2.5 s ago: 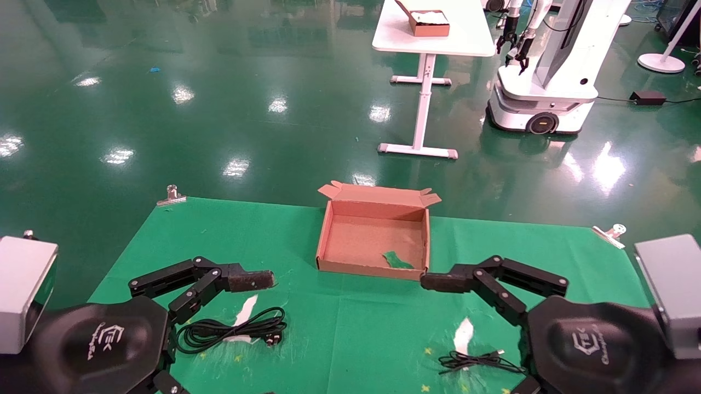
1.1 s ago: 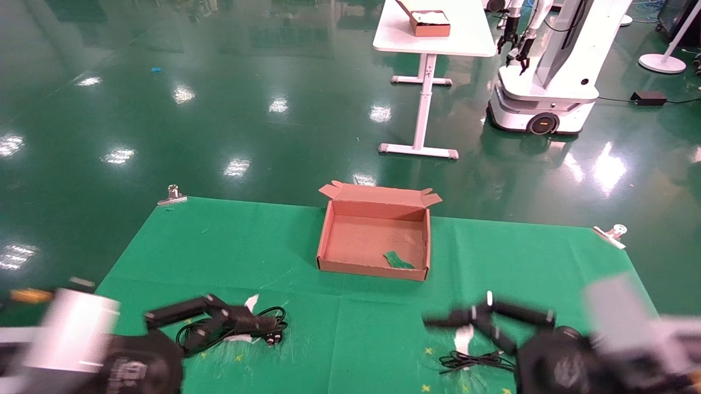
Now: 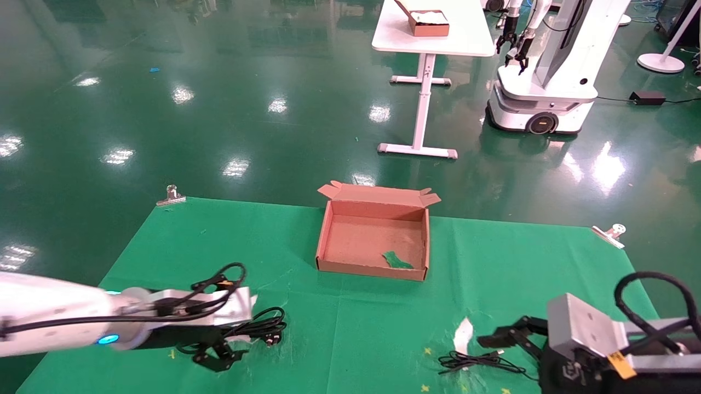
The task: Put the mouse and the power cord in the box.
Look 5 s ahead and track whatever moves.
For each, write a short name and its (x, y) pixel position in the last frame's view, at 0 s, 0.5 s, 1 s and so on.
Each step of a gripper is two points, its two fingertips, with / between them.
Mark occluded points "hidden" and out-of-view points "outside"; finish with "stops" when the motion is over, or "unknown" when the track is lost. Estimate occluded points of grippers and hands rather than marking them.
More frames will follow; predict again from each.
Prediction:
black coiled power cord: (231, 331) (231, 331) (231, 331) (231, 331) (231, 330) (231, 327) (232, 318) (232, 314) (246, 292) (311, 247) (377, 234)
black wired mouse: (530, 359) (530, 359) (530, 359) (530, 359) (530, 359) (530, 359) (530, 357) (529, 356) (532, 339) (535, 292) (530, 253)
robot's left gripper: (240, 352)/(240, 307) (235, 334)/(236, 293) (234, 334)/(235, 293) (234, 333)/(236, 293) (234, 333)/(236, 293) (235, 331)/(236, 296) (237, 323)/(237, 303) (237, 316)/(238, 310) (243, 298)/(243, 293) (329, 242)/(328, 237) (369, 231)/(368, 226)
robot's right gripper: outside/(482, 342) outside/(498, 351) outside/(502, 351) (482, 375)/(478, 329) (473, 367)/(471, 324) (472, 364)/(470, 327) (470, 356)/(469, 337) (468, 350)/(468, 344) (471, 324)/(471, 320) (501, 252)/(501, 248) (532, 225)/(533, 221)

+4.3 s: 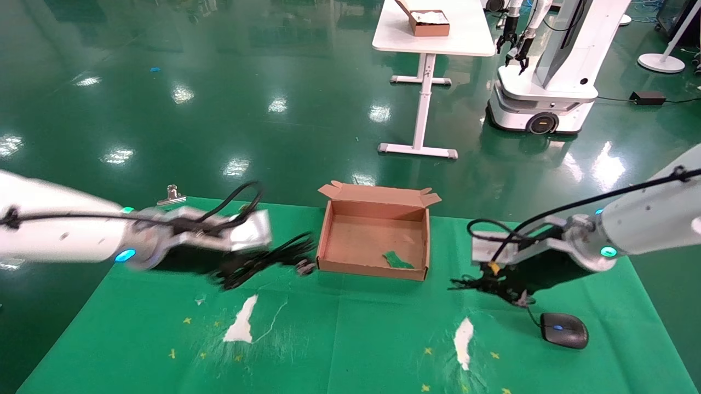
black coiled power cord: (266, 259) (379, 228) (373, 243) (367, 254) stops
black wired mouse: (536, 313) (535, 259) (523, 244) (511, 230) (458, 223) (390, 215) (379, 223) (395, 238) stops
robot's left gripper: (286, 262)/(286, 256) (363, 232)/(363, 227) (369, 232)/(369, 226) (334, 209)/(332, 196) (244, 193)/(235, 166) (238, 199)/(226, 163) (238, 200)/(225, 163) (238, 200)/(225, 163) (238, 200)/(225, 163) (238, 200)/(225, 163) (242, 211)/(228, 175)
robot's right gripper: (485, 278)/(485, 274) (524, 230)/(524, 227) (529, 216)/(529, 213) (496, 191)/(497, 187) (437, 184)/(437, 180) (361, 171)/(361, 168) (386, 210)/(386, 207) (399, 216)/(401, 211) (390, 229)/(396, 211) (376, 252)/(392, 223) (375, 263)/(397, 225)

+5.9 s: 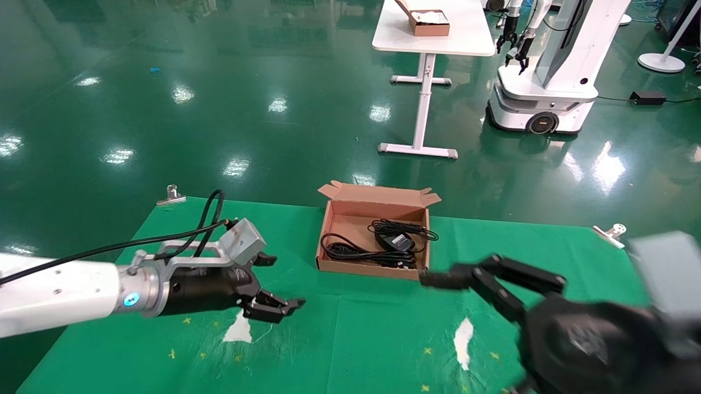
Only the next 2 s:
robot's left gripper: (298, 301)/(279, 266) (311, 321)/(294, 276) (279, 369)/(274, 286) outside/(257, 299) outside/(261, 295)
robot's right gripper: (418, 351)/(428, 268) (427, 377)/(433, 282) stops

